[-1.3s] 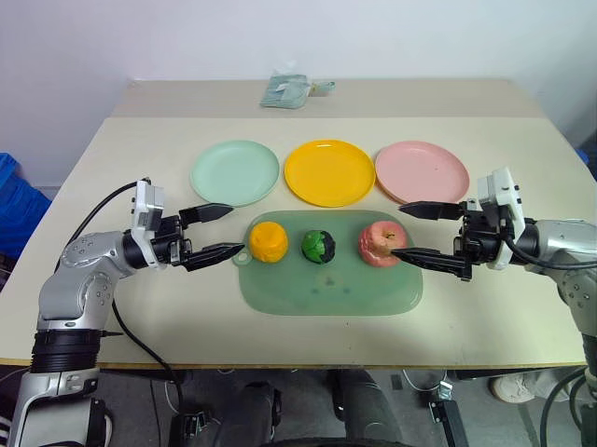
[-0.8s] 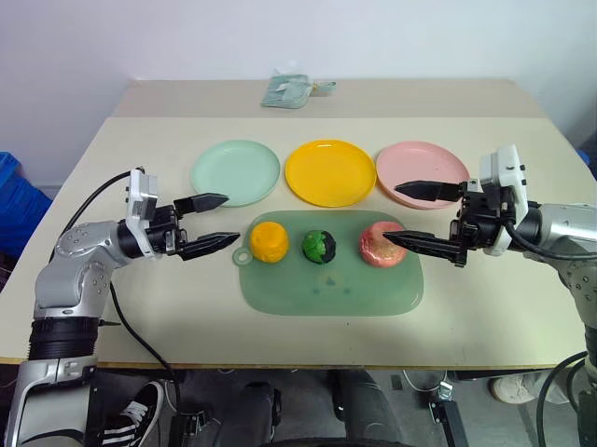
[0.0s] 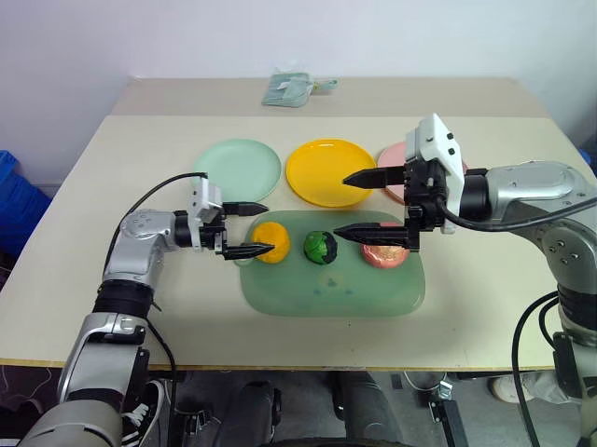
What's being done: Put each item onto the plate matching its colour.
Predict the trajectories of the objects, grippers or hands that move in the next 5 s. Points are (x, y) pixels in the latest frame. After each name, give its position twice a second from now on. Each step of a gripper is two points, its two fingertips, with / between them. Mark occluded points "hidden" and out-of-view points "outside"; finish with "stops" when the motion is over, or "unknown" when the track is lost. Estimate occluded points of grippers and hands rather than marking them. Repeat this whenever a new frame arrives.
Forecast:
yellow-orange round cake: (269, 242) (270, 232) (302, 182) (326, 184) stops
green and black toy vegetable: (319, 247) (319, 247) (319, 247) (319, 247) (319, 247) (319, 246) (320, 245) (270, 180) (216, 158) (204, 171) (200, 173)
left gripper: (270, 209)/(275, 247) (285, 211)/(291, 247) (310, 170)/(328, 193) (319, 151)/(344, 164) (312, 143)/(323, 175) (319, 183)/(328, 212) (326, 223)/(333, 249) (271, 167)/(285, 182) (218, 114)/(247, 123) (234, 172)/(247, 197) (256, 214)/(256, 250)
right gripper: (342, 181)/(333, 231) (349, 163)/(335, 211) (385, 128)/(357, 164) (412, 106)/(374, 137) (406, 113)/(370, 144) (395, 120)/(363, 155) (384, 128)/(356, 166) (374, 133)/(347, 171) (372, 157)/(348, 194) (381, 197)/(362, 234) (380, 222)/(366, 250)

